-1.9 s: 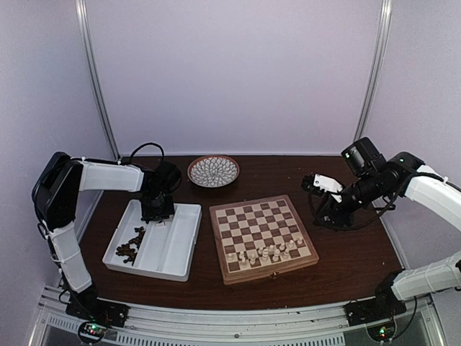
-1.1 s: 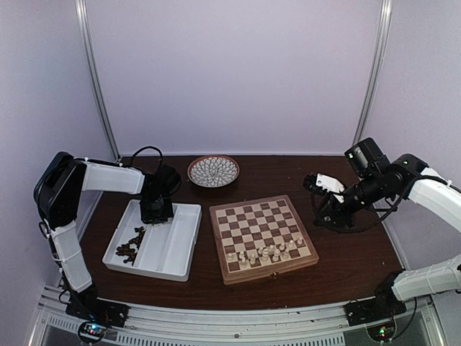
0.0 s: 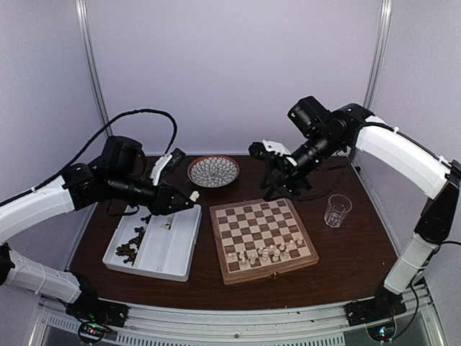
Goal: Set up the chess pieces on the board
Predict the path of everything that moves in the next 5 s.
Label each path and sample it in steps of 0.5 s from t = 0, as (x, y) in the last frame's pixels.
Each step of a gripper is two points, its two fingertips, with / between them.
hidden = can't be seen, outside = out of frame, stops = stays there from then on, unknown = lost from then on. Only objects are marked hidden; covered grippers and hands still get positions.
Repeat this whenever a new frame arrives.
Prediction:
white chess knight: (194, 197) (209, 201) (224, 205) (227, 207) (276, 224) (299, 240) (300, 246) (297, 252) stops
robot's left gripper: (190, 203)/(192, 204) (223, 221)/(225, 224) (224, 213)/(225, 215) (223, 210)/(226, 215) (205, 212)/(212, 221) (196, 211)/(205, 219) (190, 211)/(200, 218) (189, 210)/(199, 218) (188, 210)/(198, 217) (187, 212)/(197, 218) (188, 214)/(197, 221)
robot's right gripper: (266, 200)/(262, 188) (243, 208)/(238, 195) (234, 209)/(231, 202) (231, 206)/(230, 205) (276, 214)/(276, 212) (306, 243)/(307, 241) (302, 241)/(302, 239) (299, 250)/(299, 248) stops

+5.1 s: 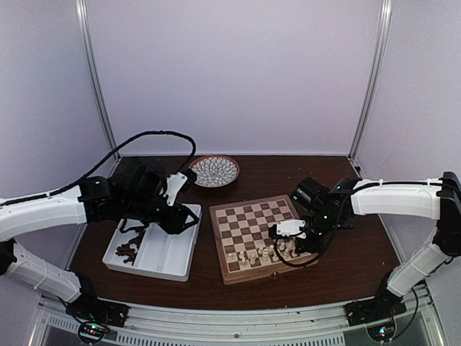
white chess pawn: hidden hidden (169, 221) hidden hidden (168, 204) (177, 201) (181, 202) (181, 207) stops
white chess rook: hidden hidden (166, 226) hidden hidden hidden (172, 204) (175, 204) stops
robot's left gripper: (188, 214)/(198, 220) (158, 226)/(169, 229) (154, 231)/(163, 230) (163, 227)/(171, 225) (162, 227)/(166, 226) (155, 209)/(159, 209) (168, 211)/(171, 211) (173, 211)/(176, 211) (177, 214)/(180, 215) stops
robot's right gripper: (296, 252)/(296, 247) (308, 233)/(309, 223) (313, 235)/(315, 225) (312, 236)/(314, 226) (312, 236)/(314, 226) (304, 226)/(305, 216) (233, 193)/(236, 186) (192, 200)/(197, 195) (184, 204)/(188, 201) (182, 204)/(186, 201) (184, 209)/(187, 206)

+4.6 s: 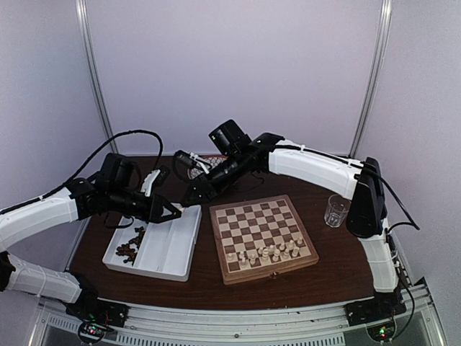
white chess pawn: (182, 208) (182, 207) (182, 207) hidden hidden hidden hidden (251, 253) stops
white chess rook: (177, 207) (178, 206) (177, 205) (173, 203) (169, 202) stops
robot's left gripper: (177, 214)/(180, 215) (177, 213)/(180, 213) (178, 212)/(180, 212) (175, 211)/(178, 211) (167, 209)/(170, 210) stops
robot's right gripper: (182, 205)/(186, 202) (184, 209)/(188, 206) (186, 211)/(188, 209) (201, 212)/(202, 210) (252, 217)/(252, 214) (256, 243)/(255, 240) (257, 246)/(255, 244) (256, 250)/(255, 248) stops

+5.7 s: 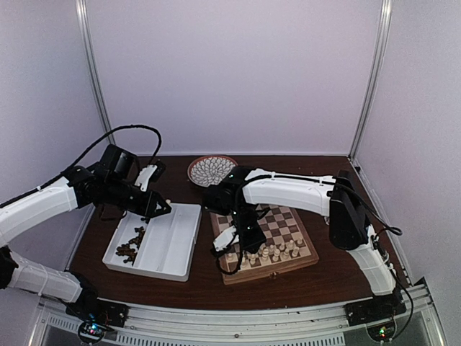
white chess rook: (168, 202) (169, 203) (169, 203) (193, 208) (217, 213) (233, 213) (238, 212) (237, 212) (234, 210) (230, 208) (256, 216)
robot's left gripper: (167, 209)/(170, 210) (167, 210)/(170, 210) (168, 210)/(171, 211) (172, 212)/(175, 213) (218, 221)/(220, 223) (230, 222)/(230, 223) (234, 219)/(234, 221) (232, 220)/(232, 221) (229, 213)/(229, 215) (228, 213)/(228, 215) (192, 193)/(198, 204)
robot's right gripper: (255, 252)/(254, 249) (253, 254)/(252, 251) (252, 254)/(250, 249) (252, 237)/(250, 230) (282, 199)/(279, 187) (266, 197)/(260, 185) (249, 207)/(240, 197) (247, 215)/(237, 208) (243, 211)/(234, 206) (234, 206)/(231, 205) (259, 213)/(257, 209)

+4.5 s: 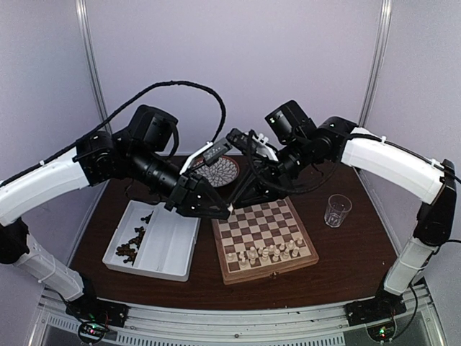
white chess rook: (230, 208) (258, 216) (302, 242) (305, 251) stops
robot's left gripper: (228, 212)/(228, 215) (189, 191)/(196, 201) (152, 181)/(166, 187) (145, 191)/(159, 197) (144, 190)/(158, 195) (146, 191)/(159, 195) (146, 193)/(160, 197) (148, 193)/(161, 197) (147, 199)/(160, 202) (152, 243)/(164, 245) (145, 262)/(156, 265)
robot's right gripper: (233, 207)/(231, 205) (262, 212)/(261, 208) (305, 241)/(304, 237) (308, 248)/(307, 244) (302, 245)/(302, 241) (304, 250)/(304, 247) (304, 251)/(303, 248) (305, 251)/(304, 246) (306, 231)/(306, 219) (322, 234)/(324, 223) (319, 236)/(321, 225)

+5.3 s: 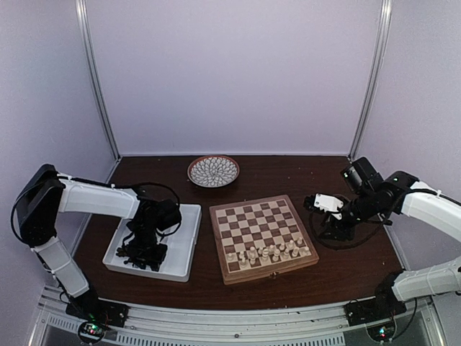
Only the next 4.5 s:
white plastic tray: (154, 240) (154, 240) (154, 240) (153, 241) (154, 242) (154, 243) (154, 243) (154, 244) (159, 246) (169, 248)
robot's left gripper: (145, 270)/(155, 273) (152, 256)/(155, 256) (151, 256)/(162, 259) (148, 269)/(159, 272) (137, 266)/(149, 269) (147, 274)/(154, 276) (154, 250)/(157, 251) (141, 266)/(143, 267) (150, 282)/(150, 282) (175, 267)/(175, 267)

